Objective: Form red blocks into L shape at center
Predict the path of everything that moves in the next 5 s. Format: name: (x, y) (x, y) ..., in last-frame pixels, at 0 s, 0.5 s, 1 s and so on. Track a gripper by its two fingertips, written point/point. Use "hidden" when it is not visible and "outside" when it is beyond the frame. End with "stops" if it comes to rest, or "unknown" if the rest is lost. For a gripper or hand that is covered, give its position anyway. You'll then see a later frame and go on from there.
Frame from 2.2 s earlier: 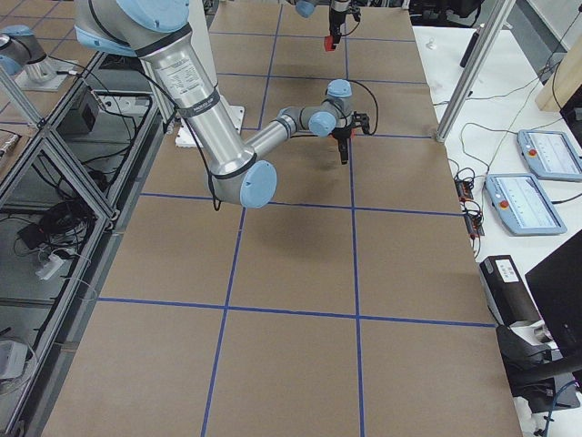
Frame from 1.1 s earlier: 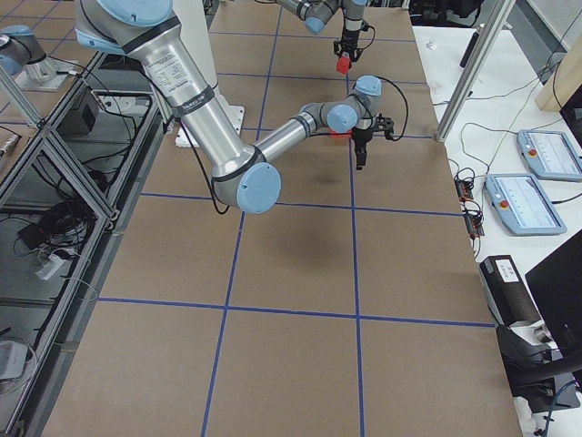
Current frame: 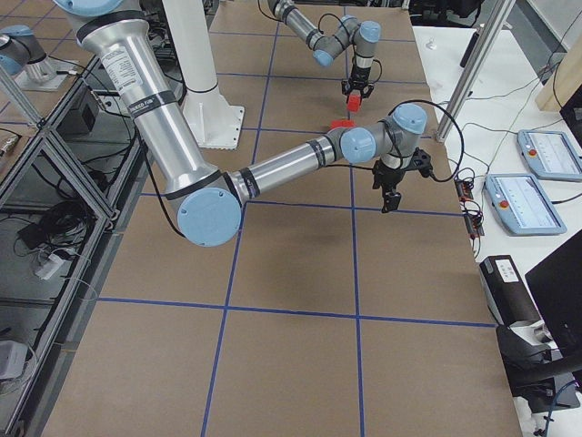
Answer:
red block: (354, 103) (356, 110) (355, 112) (354, 114) (353, 116) stops
robot's left gripper: (347, 103)/(358, 105) (350, 110)/(361, 110) (347, 115)/(358, 115) (346, 116)/(357, 117) (347, 116)/(358, 117) (345, 116)/(356, 117) stops

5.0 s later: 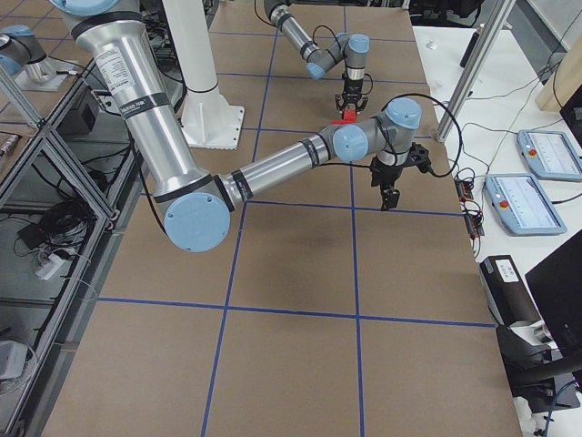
robot's left gripper: (343, 118)/(354, 119) (342, 119)/(353, 120) (341, 120)/(352, 120) (340, 120)/(352, 121) (340, 121)/(351, 121) (341, 121)/(352, 121) (341, 121)/(352, 121) (342, 121)/(354, 121) (339, 119)/(358, 119) (339, 117)/(358, 118) (343, 100)/(362, 101)

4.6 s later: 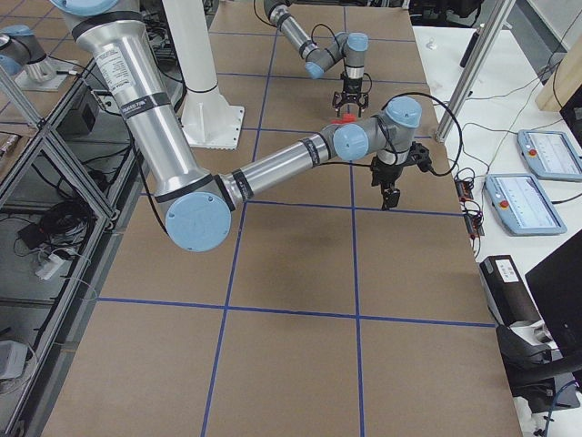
robot's left gripper: (339, 116)/(358, 117) (344, 96)/(363, 97) (338, 67)/(356, 69) (336, 36)/(346, 40) (334, 6)/(336, 13) outside/(328, 4) outside/(329, 4) outside/(326, 1) outside stops
robot's right gripper: (375, 186)/(385, 208) (376, 184)/(386, 206) (374, 194)/(385, 215) (368, 207)/(377, 230) (363, 215)/(370, 240) (362, 221)/(369, 247) (355, 241)/(361, 269) (350, 249)/(353, 279) (337, 261)/(338, 292) (322, 261)/(320, 293) (319, 263)/(318, 295)

